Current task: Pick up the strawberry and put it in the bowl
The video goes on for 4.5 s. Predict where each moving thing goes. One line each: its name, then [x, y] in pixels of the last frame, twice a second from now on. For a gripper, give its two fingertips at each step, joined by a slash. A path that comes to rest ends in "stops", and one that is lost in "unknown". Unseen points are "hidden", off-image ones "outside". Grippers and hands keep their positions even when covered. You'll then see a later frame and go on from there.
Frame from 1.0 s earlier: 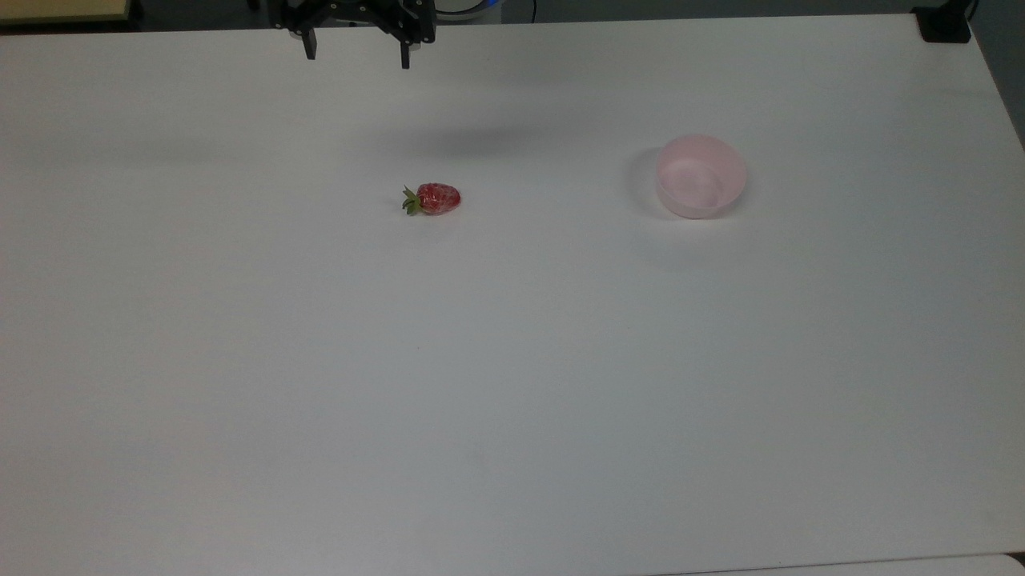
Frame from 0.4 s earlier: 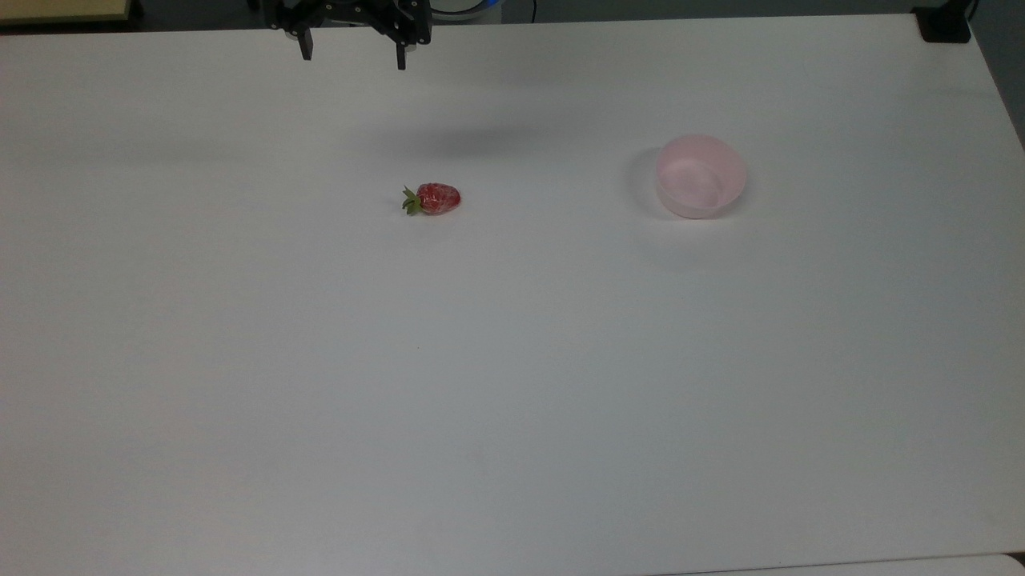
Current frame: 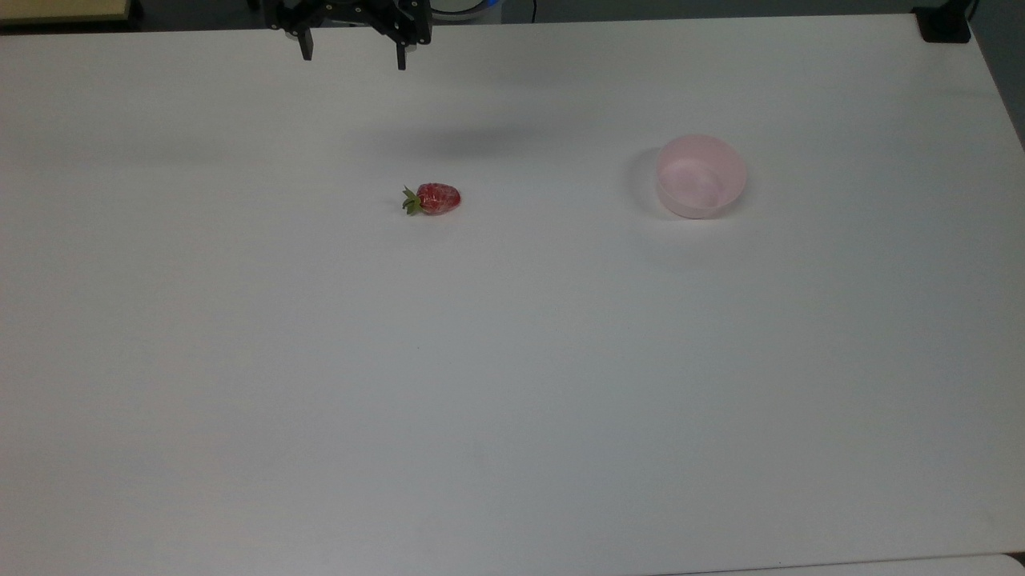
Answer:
red strawberry: [432, 200] [432, 200] [432, 200] [432, 200] [432, 203] [432, 209] [449, 187] [649, 124] [718, 167] [703, 178]
gripper: [306, 28]/[392, 43] [372, 76]/[452, 83] [401, 151]/[463, 170] [417, 176]/[465, 202] [424, 191]/[460, 211] [431, 199]/[453, 212] [438, 175]/[463, 186] [632, 125]/[662, 125] [711, 183]/[743, 182] [678, 168]/[753, 168]

